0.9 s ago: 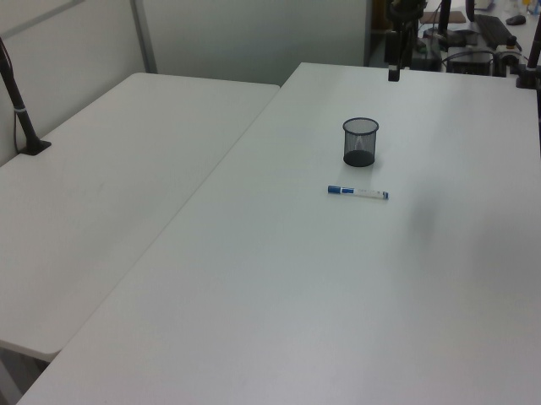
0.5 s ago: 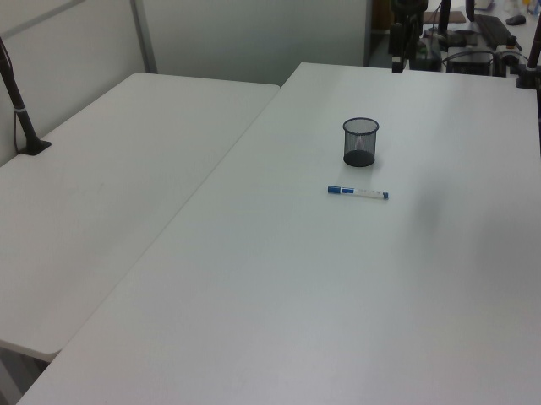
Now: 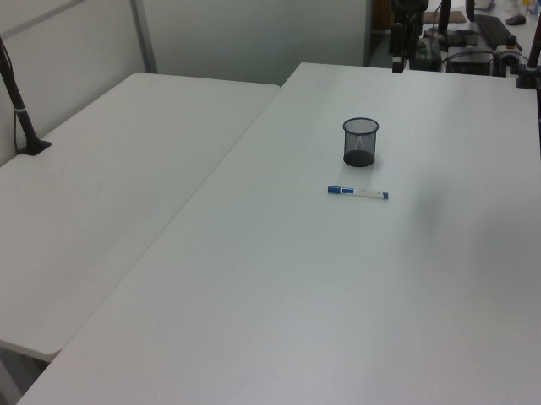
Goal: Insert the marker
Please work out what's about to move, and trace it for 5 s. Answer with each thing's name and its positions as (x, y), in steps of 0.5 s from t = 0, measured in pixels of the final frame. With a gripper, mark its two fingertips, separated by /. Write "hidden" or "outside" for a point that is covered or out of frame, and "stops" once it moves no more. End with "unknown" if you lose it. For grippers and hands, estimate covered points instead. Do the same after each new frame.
blue and white marker: (358, 192) (358, 192) (358, 192) (358, 192) (358, 192) (357, 193) (356, 195) (338, 149) (334, 87) (339, 85) (346, 103)
gripper: (410, 60)/(398, 73) (403, 75)/(394, 89) (384, 123)/(379, 139) (353, 155)/(347, 170) (345, 183)/(339, 196) (340, 189)/(337, 198) (339, 193)/(338, 197) (318, 151)/(316, 154) (321, 72)/(318, 74) (328, 68)/(325, 70) (337, 93)/(334, 95)

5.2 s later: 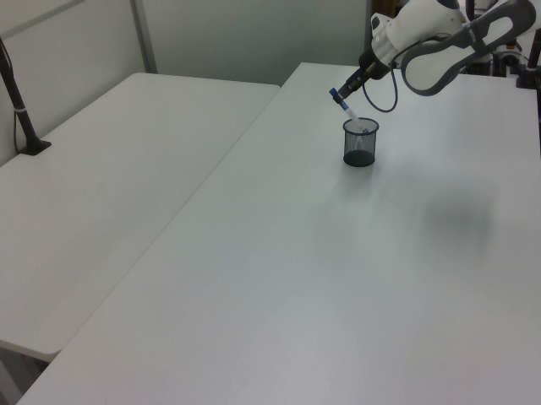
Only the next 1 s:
blue and white marker: (348, 111) (355, 136) (355, 136)
gripper: (340, 97)/(336, 101) (353, 93)/(337, 106) (375, 87)/(358, 99)

